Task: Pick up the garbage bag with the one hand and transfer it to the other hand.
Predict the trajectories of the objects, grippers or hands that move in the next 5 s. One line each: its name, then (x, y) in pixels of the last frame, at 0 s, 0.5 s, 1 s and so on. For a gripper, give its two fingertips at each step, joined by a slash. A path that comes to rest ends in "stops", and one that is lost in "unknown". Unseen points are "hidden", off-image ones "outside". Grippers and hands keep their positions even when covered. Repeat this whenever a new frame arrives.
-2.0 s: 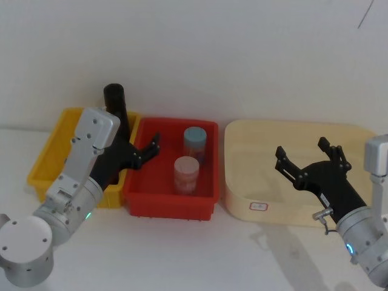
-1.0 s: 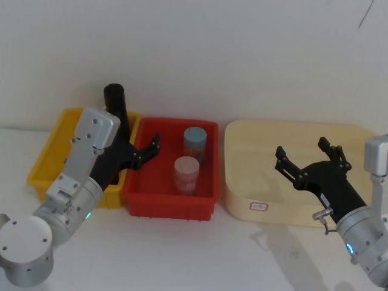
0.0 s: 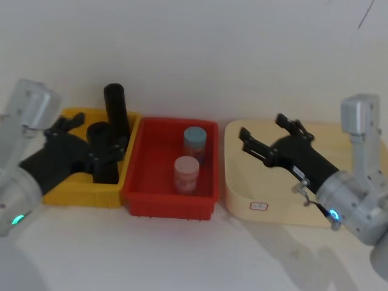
robot's left gripper: (86, 114)/(127, 138) (60, 116)/(97, 141) (68, 118)/(102, 141) (71, 120)/(103, 141) (78, 123)/(109, 141) (93, 126)/(122, 143) (98, 129)/(127, 145) (100, 128)/(129, 144) (100, 127)/(129, 143) (99, 127)/(128, 142) (103, 129)/(124, 140)
robot's right gripper: (240, 128)/(275, 113) (190, 118)/(222, 104) (172, 130)/(201, 115) (170, 144)/(199, 128) (172, 149)/(199, 134) (173, 153)/(200, 139) (177, 160)/(204, 146) (175, 166)/(201, 151) (172, 169)/(198, 155) (171, 170)/(196, 155) (175, 169)/(192, 159)

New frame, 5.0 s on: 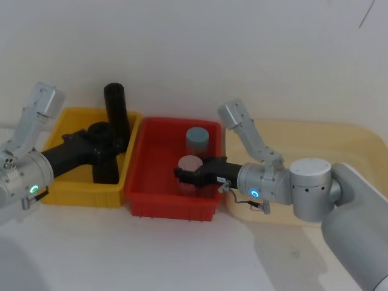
black garbage bag roll: (104, 153) (110, 136) (116, 118) (122, 101) (186, 92) (249, 83) (295, 93) (307, 99) (311, 101) stops
pink-lidded toothpick jar: (189, 175) (193, 158) (196, 142) (199, 126) (242, 108) (285, 90) (330, 112) (355, 184) (367, 199) stops
robot's left gripper: (103, 129)/(124, 140) (107, 131)/(119, 138) (109, 123)/(120, 130) (127, 70)/(138, 78) (186, 40)/(198, 49) (259, 47)/(269, 57) (311, 61)/(320, 71) (325, 68)/(334, 79) (329, 71)/(338, 81) stops
robot's right gripper: (175, 169)/(192, 159) (175, 169)/(192, 159) (174, 159)/(192, 149) (185, 115)/(205, 104) (221, 77)/(244, 67) (267, 72)/(294, 64) (313, 99)/(343, 93) (345, 150)/(379, 148) (351, 169)/outside (342, 145)/(387, 141) (312, 121)/(355, 112)

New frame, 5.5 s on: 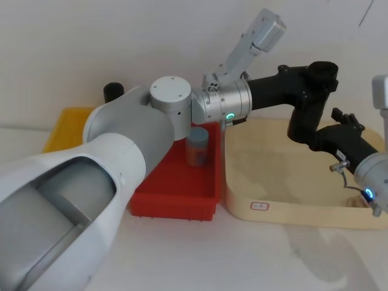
black garbage bag roll: (312, 102) (310, 103) (309, 103) (306, 103) (305, 103) (305, 103) (304, 103) (326, 103) (352, 140) (358, 151) (360, 153)
robot's left gripper: (331, 72)/(339, 82) (330, 72)/(339, 82) (330, 72)/(339, 82) (330, 72)/(339, 82) (330, 72)/(339, 83) (330, 72)/(339, 83) (328, 68)/(343, 86) (323, 64)/(347, 92) stops
robot's right gripper: (293, 117)/(332, 108) (284, 110)/(321, 102) (282, 106)/(312, 100) (285, 104)/(306, 100) (285, 104)/(306, 100) (285, 104)/(305, 99) (285, 104)/(305, 99) (305, 102)/(326, 100) (340, 103)/(366, 105) (359, 107)/outside (366, 109)/outside

